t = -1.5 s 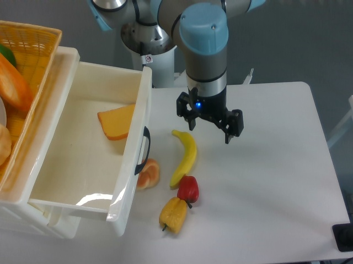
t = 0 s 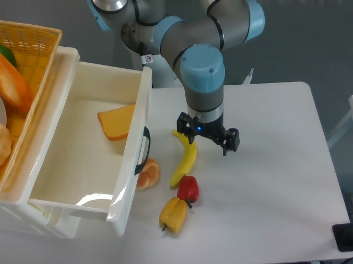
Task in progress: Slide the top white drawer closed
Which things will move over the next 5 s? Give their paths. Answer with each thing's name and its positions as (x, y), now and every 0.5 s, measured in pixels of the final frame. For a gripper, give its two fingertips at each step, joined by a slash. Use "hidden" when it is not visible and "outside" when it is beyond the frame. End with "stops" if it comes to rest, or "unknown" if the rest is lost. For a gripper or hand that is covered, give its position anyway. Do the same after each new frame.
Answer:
white drawer with black handle: (93, 143) (93, 143) (93, 143) (93, 143) (93, 143) (91, 142) (89, 141) (81, 141) (68, 140) (52, 137) (39, 135)
orange toast slice: (118, 122) (118, 122) (118, 122) (118, 122) (118, 122) (117, 121) (114, 121) (109, 121) (100, 120) (86, 118) (77, 117)
gripper: (224, 152)/(193, 141) (213, 160)/(181, 153) (206, 165)/(175, 158) (194, 171)/(164, 163) (190, 171)/(160, 163) (188, 170)/(158, 162) (185, 170)/(155, 161) (180, 170)/(150, 160) (168, 171)/(138, 160) (154, 171)/(124, 158) (140, 170)/(110, 156)

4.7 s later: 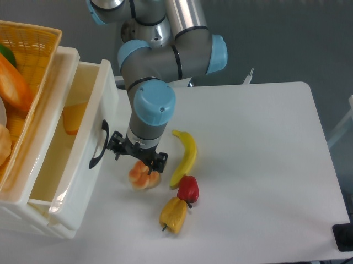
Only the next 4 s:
white drawer with black handle: (46, 136) (36, 134) (30, 133) (27, 133) stops
gripper: (149, 171)/(119, 157) (136, 170)/(107, 155) (131, 170)/(103, 155) (127, 170)/(99, 154) (126, 169)/(97, 153) (145, 173)/(115, 158) (199, 171)/(169, 155) (247, 150)/(220, 130) (280, 128)/(253, 108)

